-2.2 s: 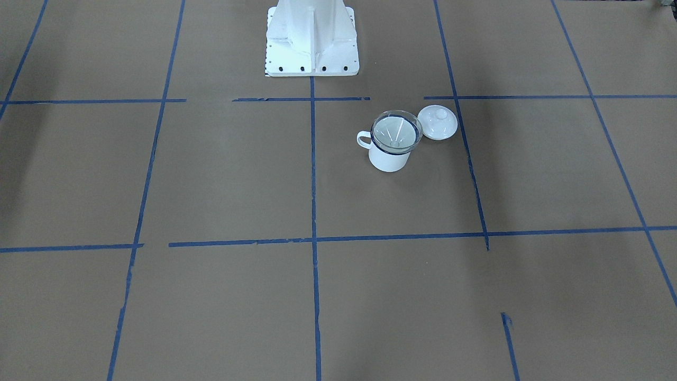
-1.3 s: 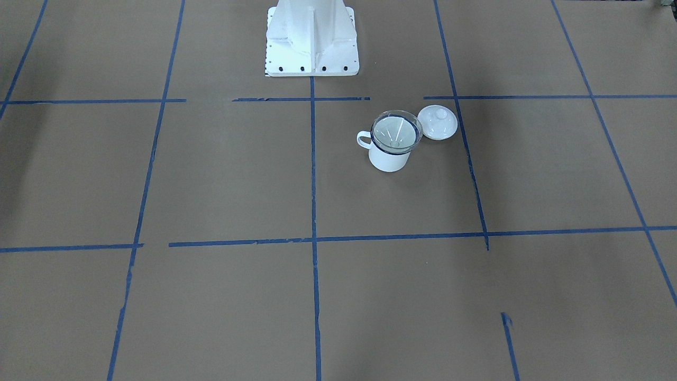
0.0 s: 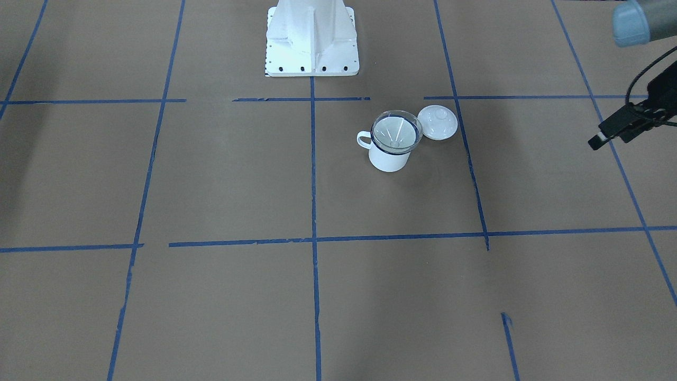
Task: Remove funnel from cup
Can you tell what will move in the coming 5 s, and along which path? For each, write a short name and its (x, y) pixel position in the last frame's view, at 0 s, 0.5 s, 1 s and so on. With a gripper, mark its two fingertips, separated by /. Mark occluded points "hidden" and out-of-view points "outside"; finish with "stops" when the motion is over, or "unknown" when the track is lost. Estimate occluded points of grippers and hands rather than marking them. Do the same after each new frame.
clear plastic funnel: (396, 135) (396, 135) (396, 135) (396, 135) (396, 135) (396, 135) (396, 135) (396, 135) (396, 135) (405, 128) (422, 120)
robot's left gripper: (620, 140)/(591, 146) (508, 139)/(484, 159) (437, 130)/(420, 158) (410, 127)/(396, 157) (395, 132)/(382, 156) (391, 137)/(380, 157) (390, 140)/(380, 158) (389, 143)/(381, 157) (385, 149)/(384, 150) (390, 137)/(389, 138) (412, 130)/(411, 131)

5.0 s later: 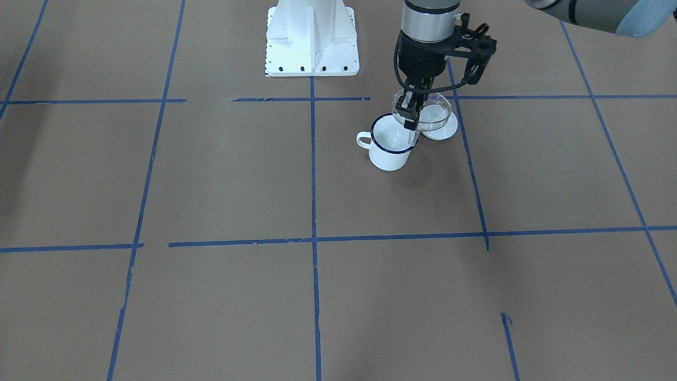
clear plastic funnel: (421, 116) (435, 185) (441, 229) (442, 251) (441, 269) (438, 268) stops
robot's left gripper: (411, 128)/(410, 130) (422, 181)/(421, 182) (458, 259)/(457, 260) (449, 271)/(448, 271) (440, 270)/(439, 271) (435, 268)/(435, 269) (435, 266)/(433, 268) (436, 249)/(425, 256) (451, 192)/(436, 203) (469, 137)/(448, 153) (455, 99)/(432, 113)

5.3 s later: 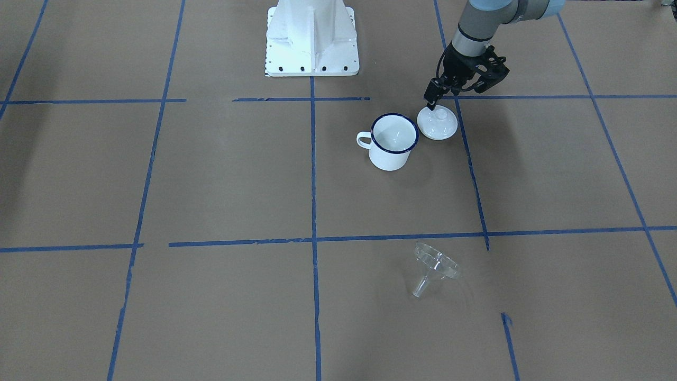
white round lid: (437, 122) (437, 122) (437, 122) (437, 122) (442, 118) (449, 113) (444, 113) (425, 118) (407, 124) (401, 127) (399, 128)
robot's left gripper: (452, 96)/(430, 109) (450, 104)/(428, 116) (449, 110)/(430, 121) (448, 113)/(430, 123) (444, 116)/(434, 123) (451, 115)/(441, 120) (458, 96)/(448, 102) (426, 105)/(415, 112) (414, 113)/(403, 121) (410, 118)/(399, 125) (409, 119)/(398, 126)

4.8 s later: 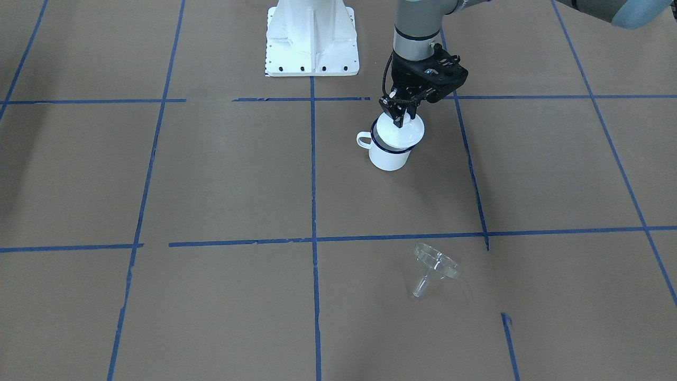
robot's left gripper: (409, 119)/(399, 126) (408, 118)/(397, 126) (406, 119)/(395, 126) (405, 120)/(394, 127) (404, 122)/(393, 129) (408, 118)/(389, 131) (420, 113)/(389, 129) (485, 127)/(446, 138) (612, 143)/(567, 145) outside outside

